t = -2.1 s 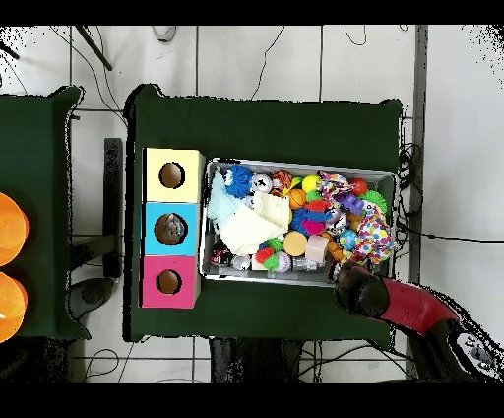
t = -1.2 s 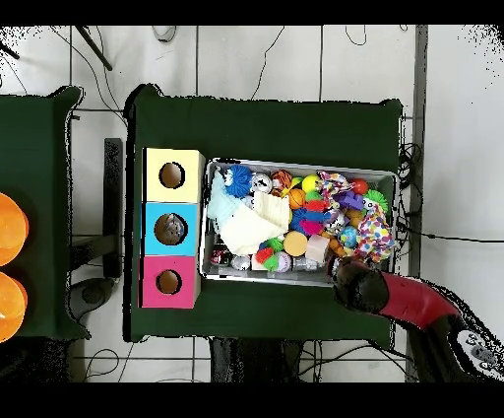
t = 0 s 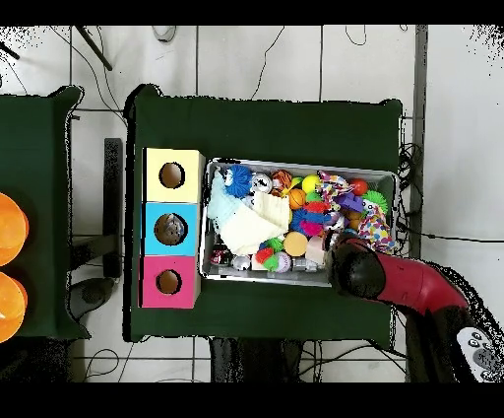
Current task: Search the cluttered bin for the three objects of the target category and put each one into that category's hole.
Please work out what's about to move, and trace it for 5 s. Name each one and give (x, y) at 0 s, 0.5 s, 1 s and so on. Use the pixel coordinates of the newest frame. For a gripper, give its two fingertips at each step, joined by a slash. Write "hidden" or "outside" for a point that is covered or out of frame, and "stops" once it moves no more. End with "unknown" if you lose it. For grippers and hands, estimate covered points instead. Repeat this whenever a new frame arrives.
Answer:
polka-dot cloth pouch: (376, 232) (376, 232) (376, 233) (376, 234) (380, 238) (380, 245) (380, 245) (379, 241) stops
robot gripper: (328, 240)/(346, 233) (330, 239)/(347, 232) (326, 247)/(343, 239) (326, 249)/(344, 241) (343, 256)/(359, 250) (357, 270)/(373, 263) (356, 274)/(372, 268) (348, 273)/(365, 267) (340, 273)/(359, 267) stops

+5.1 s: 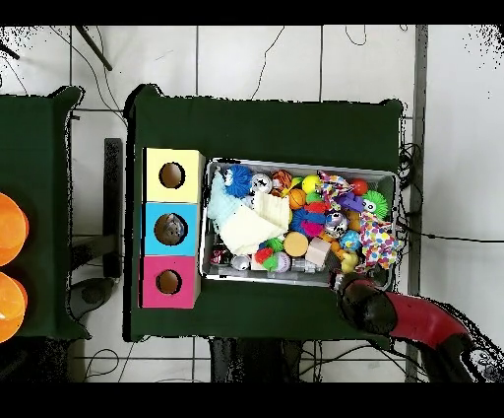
yellow plush duck: (349, 263) (349, 263) (349, 262) (351, 258) (352, 258) (354, 258) (353, 258) (351, 256) (349, 252) (347, 247) (337, 240)
robot gripper: (339, 273)/(358, 267) (341, 272)/(360, 266) (341, 269)/(360, 264) (346, 263)/(356, 262) (347, 263)/(356, 263) (349, 263)/(358, 263) (348, 262)/(357, 263) (346, 260)/(354, 261) (344, 256)/(352, 257) (341, 251)/(350, 251) (331, 243)/(340, 244)

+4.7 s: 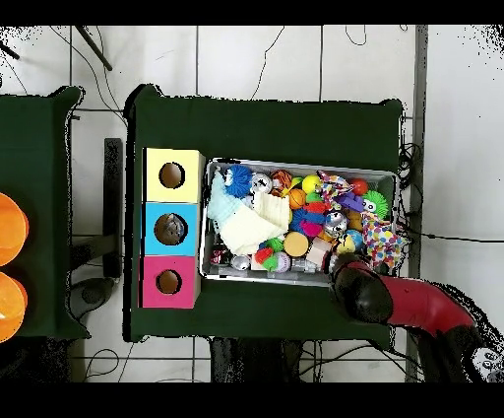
yellow plush duck: (346, 244) (331, 237) (302, 242) (274, 259) (259, 280) (246, 299) (230, 309) (215, 312) (203, 314) (191, 317) (184, 318)
robot gripper: (340, 248)/(349, 249) (325, 240)/(334, 241) (297, 244)/(306, 247) (268, 261)/(277, 263) (253, 281)/(261, 284) (239, 300)/(248, 304) (224, 310)/(232, 314) (209, 312)/(217, 316) (197, 314)/(205, 319) (185, 316)/(193, 321) (178, 317)/(185, 323)

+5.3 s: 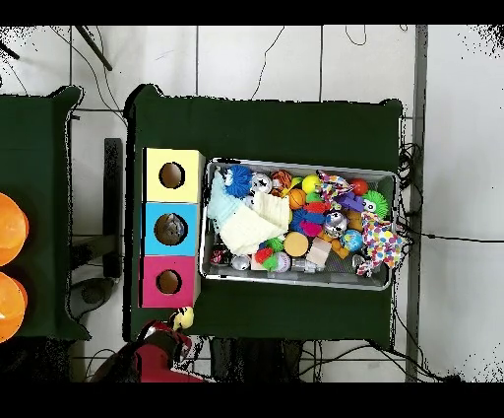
yellow plush duck: (183, 318) (185, 313) (185, 312) (183, 313) (175, 315) (175, 314) (177, 314) (179, 311) (185, 300) (184, 283) (174, 272)
robot gripper: (176, 317)/(184, 323) (178, 312)/(185, 318) (178, 311)/(185, 317) (176, 311)/(183, 318) (167, 313)/(175, 320) (168, 313)/(175, 319) (170, 312)/(177, 318) (172, 309)/(179, 316) (178, 298)/(185, 304) (177, 281)/(184, 288) (167, 271)/(174, 277)

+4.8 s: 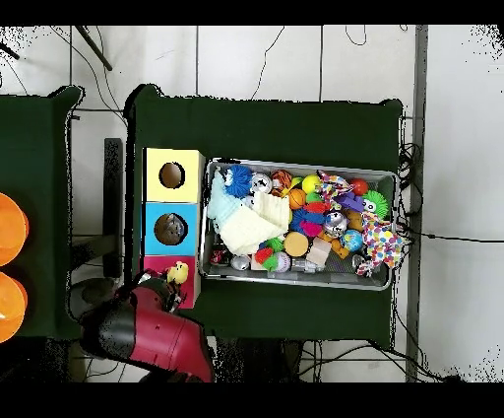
yellow plush duck: (177, 273) (169, 271) (163, 270) (161, 271) (157, 271) (155, 273) (154, 274) (159, 274) (176, 277) (185, 283) (183, 287)
robot gripper: (170, 271)/(177, 278) (162, 269)/(169, 276) (156, 268)/(163, 275) (154, 269)/(161, 275) (150, 269)/(157, 275) (148, 271)/(155, 278) (147, 273)/(154, 279) (152, 273)/(159, 279) (169, 276)/(176, 282) (178, 282)/(185, 288) (175, 286)/(183, 292)

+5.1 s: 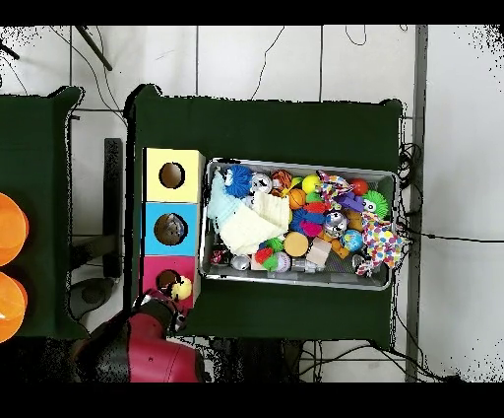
yellow plush duck: (181, 288) (177, 290) (177, 290) (175, 292) (177, 291) (183, 288) (184, 288) (182, 288) (181, 288) (179, 287) (169, 289)
robot gripper: (174, 286)/(181, 293) (170, 289)/(177, 295) (170, 289)/(177, 295) (168, 290)/(175, 297) (170, 290)/(177, 296) (176, 286)/(183, 292) (177, 286)/(184, 292) (175, 286)/(182, 293) (174, 286)/(181, 293) (172, 285)/(179, 292) (162, 287)/(169, 293)

